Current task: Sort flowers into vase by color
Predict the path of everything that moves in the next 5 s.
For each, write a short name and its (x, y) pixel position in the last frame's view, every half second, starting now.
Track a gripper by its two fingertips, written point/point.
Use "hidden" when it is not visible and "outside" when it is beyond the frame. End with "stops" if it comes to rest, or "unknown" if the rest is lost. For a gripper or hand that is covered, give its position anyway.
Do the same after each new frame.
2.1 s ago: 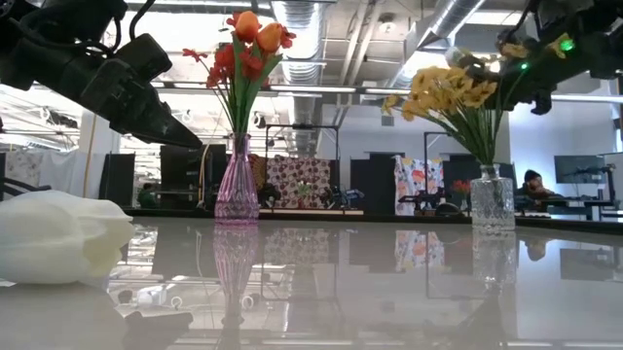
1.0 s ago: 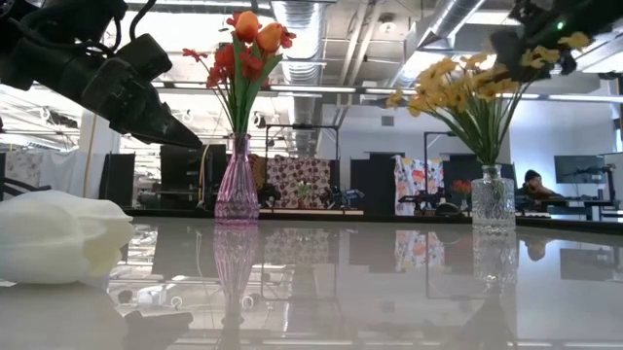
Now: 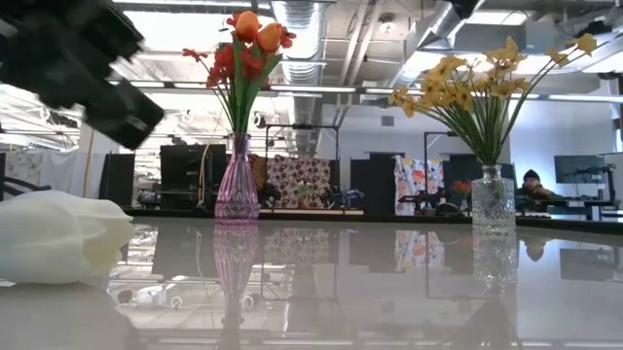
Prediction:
white tulip: (47, 236) (47, 236) (48, 236) (119, 141) (212, 40) (265, 18) (285, 17) hidden hidden hidden hidden
robot's left gripper: (127, 113)/(97, 92) outside outside outside outside outside outside outside outside (300, 42)/(296, 29) (299, 90)/(293, 85)

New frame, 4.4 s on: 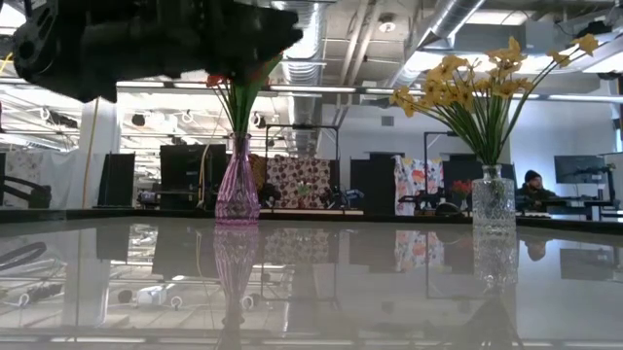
white tulip: hidden hidden hidden hidden hidden hidden (500, 78) (492, 97) (499, 109) (508, 119) (513, 122)
bunch of yellow flowers: (484, 105) (484, 105) (484, 105) (484, 105) (484, 105) (483, 105) (482, 106) (479, 108) (471, 109) (481, 108) (486, 108)
robot's left gripper: (302, 26)/(298, 11) (299, 91)/(293, 86) (299, 95)/(292, 90) (298, 96)/(292, 89) (296, 108)/(289, 102) stops
robot's right gripper: outside outside (501, 31)/(501, 31) (502, 76)/(502, 77) (495, 72)/(496, 72) (494, 79)/(495, 79) (494, 94)/(495, 94) (490, 111)/(491, 111) (478, 99)/(492, 103) (513, 95)/(528, 97) (531, 85)/(542, 93)

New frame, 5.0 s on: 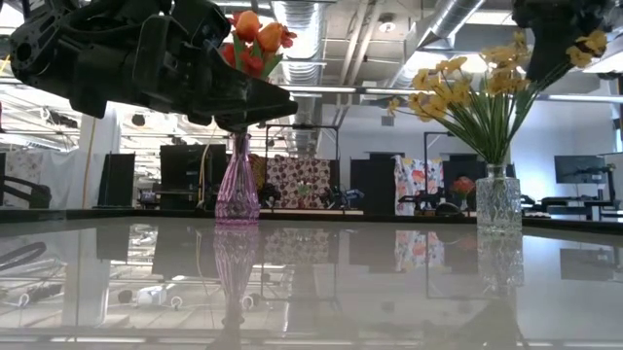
robot's left gripper: (296, 109)/(289, 101) (296, 97)/(288, 87) (269, 41)/(256, 28) (270, 39)/(261, 28) (237, 47)/(234, 42) (201, 63)/(201, 63) (200, 106)/(200, 106) (191, 124)/(191, 124) (172, 96)/(172, 96) (156, 85)/(156, 85) (156, 86)/(156, 86)
robot's right gripper: (531, 85)/(542, 93) (511, 17)/(516, 32) outside outside (564, 161)/(564, 162) (499, 158)/(499, 159) (499, 154)/(498, 154) (488, 130)/(487, 131) (493, 136)/(491, 138) stops

